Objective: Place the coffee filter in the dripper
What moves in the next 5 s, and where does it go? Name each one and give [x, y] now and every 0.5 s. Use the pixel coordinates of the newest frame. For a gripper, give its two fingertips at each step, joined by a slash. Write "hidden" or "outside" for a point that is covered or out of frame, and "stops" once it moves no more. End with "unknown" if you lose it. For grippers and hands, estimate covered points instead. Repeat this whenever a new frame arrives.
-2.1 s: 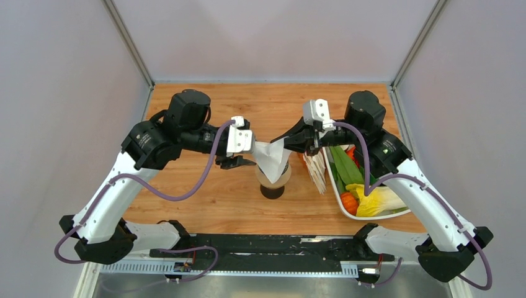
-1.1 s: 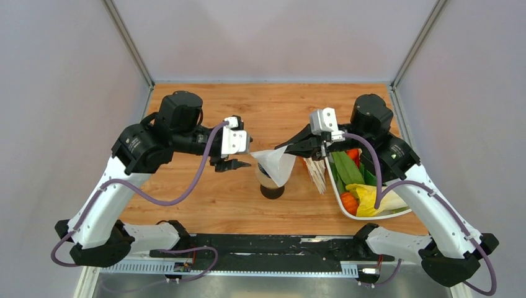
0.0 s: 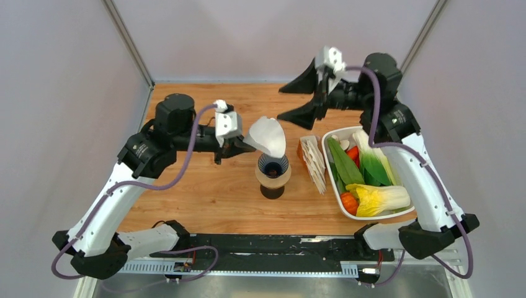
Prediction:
white paper coffee filter: [267, 137] [251, 92] [246, 74] [247, 73] [246, 78] [248, 86] [250, 79] [251, 73] [252, 70] [254, 77] [255, 79]
robot's left gripper: [256, 148]/[256, 148] [255, 104]/[255, 104] [255, 100]/[255, 100] [257, 97]/[257, 97] [258, 98]/[257, 105] [249, 95]/[249, 95] [246, 88]/[246, 88] [247, 79]/[247, 79] [243, 76]/[244, 80] [239, 73]/[239, 76] [238, 75]/[238, 75]
robot's right gripper: [277, 116]/[279, 92] [282, 110]/[286, 85] [247, 98]/[253, 76] [249, 79]/[249, 79] [263, 69]/[263, 69] [264, 77]/[264, 77] [262, 93]/[266, 74] [244, 93]/[245, 91] [248, 95]/[248, 95] [248, 103]/[248, 103] [250, 112]/[251, 100]

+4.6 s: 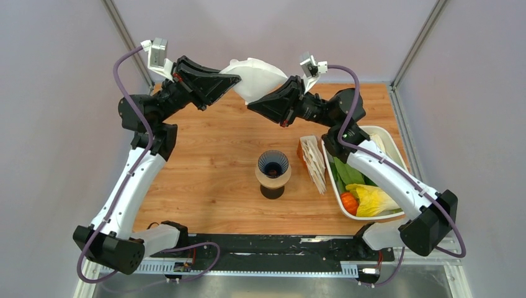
white paper coffee filter: [254, 79] [255, 79] [260, 81] [265, 102] [265, 123] [265, 138] [260, 130] [257, 114] [258, 114] [260, 119] [263, 121]
robot's left gripper: [238, 73]/[238, 74] [238, 75]/[238, 75] [236, 78]/[238, 85] [231, 95]/[234, 113] [251, 121]/[253, 134] [261, 132]/[262, 141] [255, 130]/[255, 130] [257, 116]/[257, 116] [259, 117]/[259, 117] [262, 121]/[262, 121] [262, 125]/[262, 125]
robot's right gripper: [248, 104]/[248, 104] [250, 112]/[251, 98] [258, 102]/[258, 102] [274, 142]/[274, 141] [273, 150]/[273, 150] [270, 155]/[270, 154] [274, 152]/[279, 126] [263, 139]/[272, 111] [262, 130]/[267, 111] [260, 139]/[265, 114] [261, 138]/[263, 122]

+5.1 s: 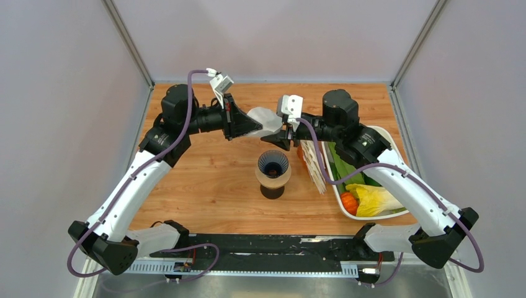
white paper coffee filter: [263, 122] [262, 131] [260, 128] [260, 127] [262, 128] [264, 130] [265, 133] [267, 131] [269, 129] [269, 127] [269, 125]
robot's left gripper: [262, 125]/[262, 125] [261, 126]/[263, 131] [247, 113]/[250, 135] [258, 116]/[261, 138] [261, 125]/[261, 125] [261, 125]/[261, 125] [262, 129]/[262, 129] [262, 131]/[262, 131] [264, 129]/[264, 129] [260, 124]/[262, 139] [263, 134]/[263, 134]
robot's right gripper: [261, 138]/[263, 124] [262, 133]/[262, 130] [262, 133]/[263, 130] [260, 134]/[261, 131] [260, 141]/[262, 128] [271, 131]/[271, 131] [273, 129]/[274, 121] [273, 127]/[273, 127] [273, 137]/[273, 136] stops

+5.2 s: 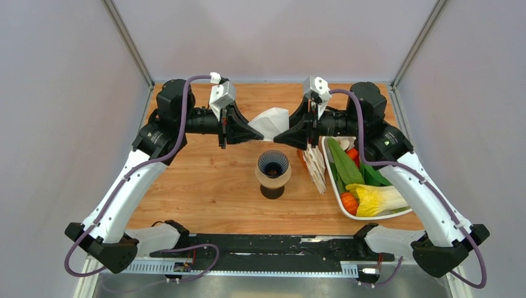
white paper coffee filter: [270, 123] [269, 123] [269, 123] [269, 123] [269, 129] [269, 134] [268, 136] [267, 138] [265, 138] [263, 131] [258, 116]
robot's left gripper: [264, 136]/[264, 136] [263, 133]/[264, 135] [266, 130]/[266, 142] [262, 140]/[262, 140] [245, 118]/[247, 133] [246, 123]/[248, 135] [245, 125]/[247, 136] [247, 125]/[248, 137] [252, 132]/[253, 140] [262, 148]/[262, 148] [260, 127]/[260, 127]
robot's right gripper: [273, 139]/[274, 130] [273, 137]/[273, 137] [274, 137]/[274, 137] [274, 136]/[274, 136] [277, 139]/[277, 139] [277, 145]/[277, 145] [277, 145]/[277, 145] [275, 149]/[275, 149] [274, 148]/[274, 148] [272, 148]/[271, 139] [276, 144]/[282, 111]

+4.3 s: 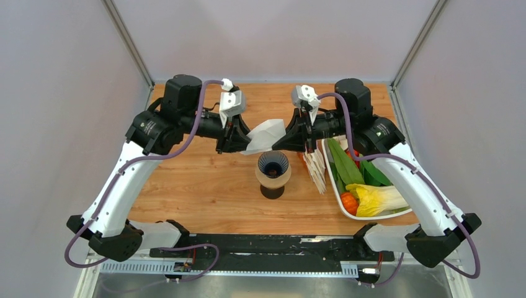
white paper coffee filter: [265, 137] [260, 121] [258, 115] [259, 118] [260, 120] [261, 121] [261, 121] [262, 122] [261, 129] [261, 134] [261, 136]
robot's left gripper: [258, 142]/[258, 147] [259, 132]/[259, 132] [262, 128]/[262, 128] [263, 131]/[263, 131] [267, 130]/[267, 130] [268, 130]/[268, 130] [265, 130]/[266, 128] [223, 108]/[225, 118] [244, 115]/[246, 136] [259, 133]/[259, 133] [259, 135]/[259, 135]
robot's right gripper: [272, 147]/[272, 147] [279, 148]/[283, 116] [265, 142]/[271, 110] [266, 133]/[271, 111] [268, 130]/[273, 110] [269, 130]/[272, 115] [271, 128]/[272, 124] [272, 128]/[272, 125] [266, 140]/[266, 138] [264, 145]/[264, 143] [265, 131]/[265, 131]

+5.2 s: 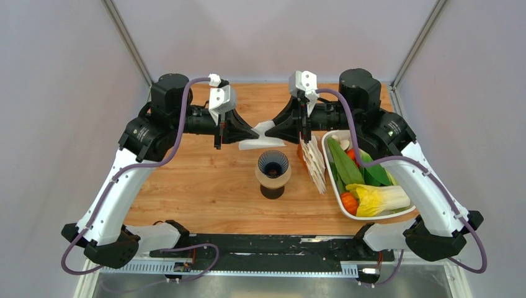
white paper coffee filter: [261, 137] [262, 134] [263, 132] [262, 127] [264, 123] [270, 129] [269, 136] [266, 141] [265, 142] [265, 148] [265, 151]
robot's left gripper: [259, 135]/[259, 135] [261, 134]/[261, 134] [262, 128]/[262, 134] [261, 131]/[262, 147] [259, 135]/[259, 138] [233, 118]/[237, 131] [246, 117]/[248, 133] [259, 127]/[261, 141] [259, 141]/[259, 141] [262, 147]/[262, 147] [269, 137]/[269, 137]
robot's right gripper: [265, 132]/[266, 126] [270, 146]/[271, 125] [272, 145]/[272, 145] [270, 142]/[270, 142] [270, 139]/[270, 139] [277, 140]/[277, 140] [277, 145]/[277, 145] [273, 147]/[273, 147] [274, 168]/[274, 142] [271, 167]/[270, 153] [274, 166]/[274, 155]

